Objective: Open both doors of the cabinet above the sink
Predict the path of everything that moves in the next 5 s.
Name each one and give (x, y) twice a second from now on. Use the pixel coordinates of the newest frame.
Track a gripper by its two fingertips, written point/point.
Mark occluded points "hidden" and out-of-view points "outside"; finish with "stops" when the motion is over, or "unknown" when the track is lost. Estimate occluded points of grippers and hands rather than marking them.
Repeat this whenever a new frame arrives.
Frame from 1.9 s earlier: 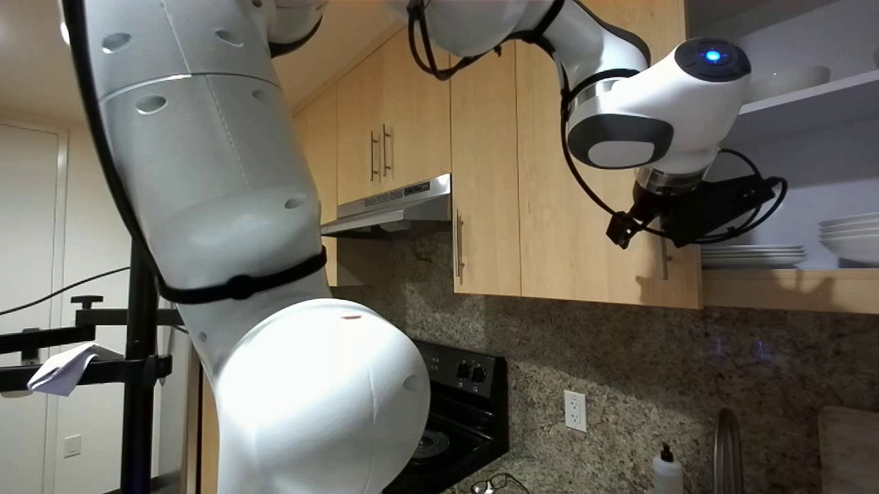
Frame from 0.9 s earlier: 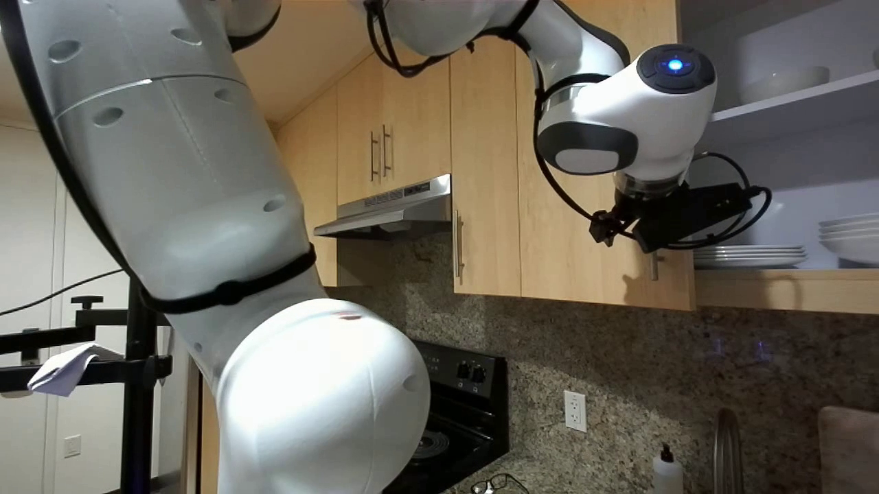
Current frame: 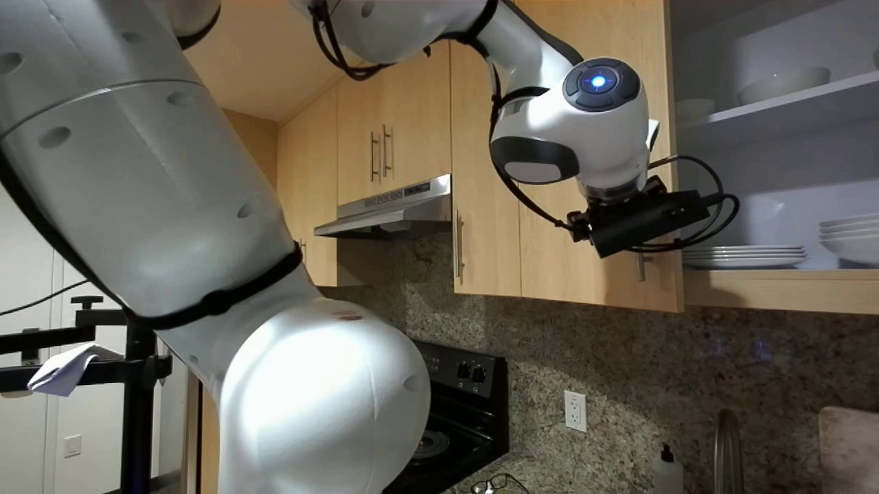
light wooden cabinet door: (596, 140) (593, 140) (592, 140) (590, 140) (584, 140) (575, 141) (566, 141) stops
gripper: (640, 221)/(591, 240) (630, 220)/(581, 240) (632, 220)/(582, 240) (627, 220)/(577, 239) (618, 219)/(570, 241) (595, 219)/(549, 245) (568, 219)/(524, 244) (564, 219)/(519, 239) (568, 221)/(520, 233) (564, 211)/(514, 217) (539, 168)/(483, 175)

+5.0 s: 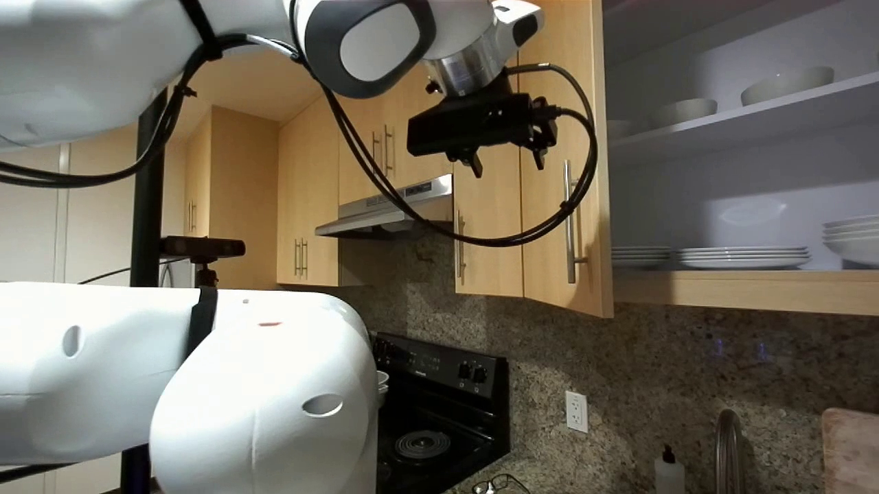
light wooden cabinet door: (563, 141) (563, 141) (563, 141) (563, 141) (563, 141) (563, 141) (563, 141) (563, 141) (562, 141) (555, 141) (544, 141)
gripper: (539, 168)/(483, 175) (582, 114)/(517, 137) (584, 85)/(520, 120) (580, 72)/(519, 110) (606, 18)/(541, 68) outside/(557, 35) (626, 10)/(571, 53) (677, 15)/(618, 56) (673, 35)/(618, 70) (664, 47)/(611, 75) (620, 57)/(571, 84)

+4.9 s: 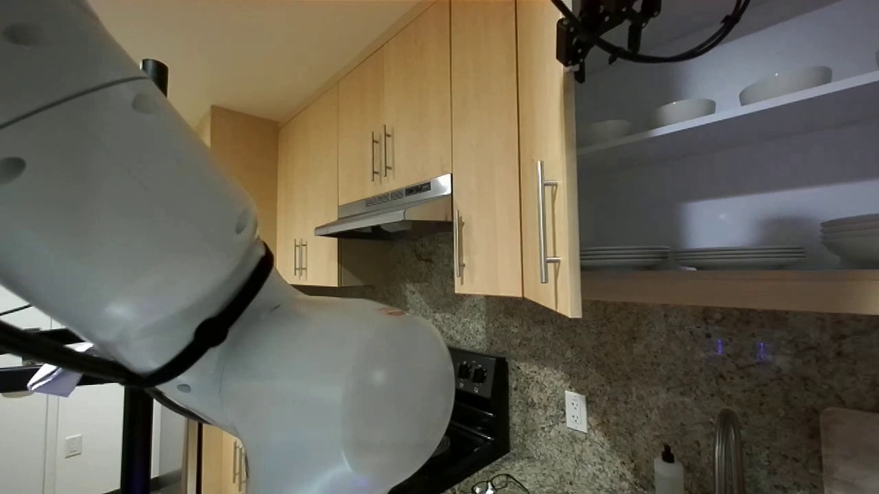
light wooden cabinet door: (548, 141) (515, 141) (490, 141) (481, 141) (479, 141) (477, 141) (482, 141) (489, 141) stops
gripper: (629, 54)/(579, 81) (556, 78)/(513, 102) (497, 98)/(461, 118) (473, 116)/(444, 135) (465, 126)/(440, 143) (501, 128)/(473, 144) (582, 152)/(541, 159) (633, 177)/(584, 180) (619, 184)/(563, 181) (591, 196)/(536, 184) (595, 212)/(538, 197)

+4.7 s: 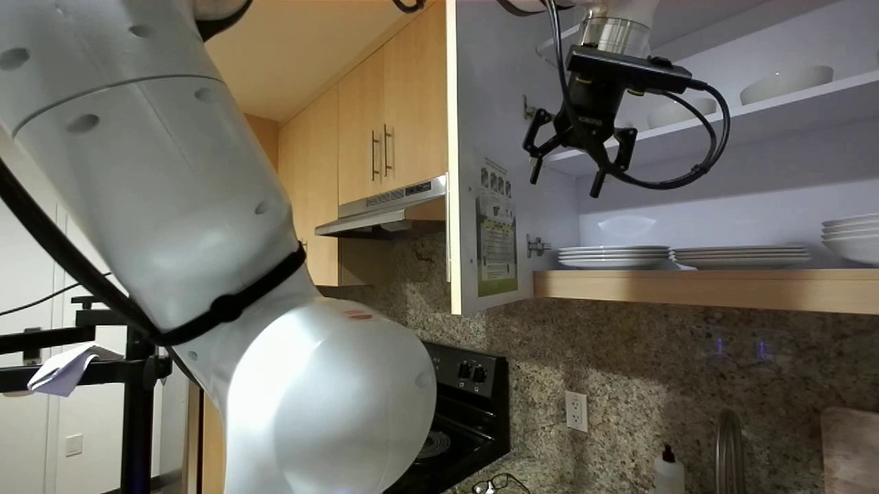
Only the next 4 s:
gripper: (592, 198)/(536, 185) (599, 219)/(542, 203) (636, 230)/(571, 222) (665, 258)/(589, 262) (683, 288)/(606, 298) (699, 302)/(626, 313) (698, 311)/(627, 320) (699, 311)/(627, 320) unknown

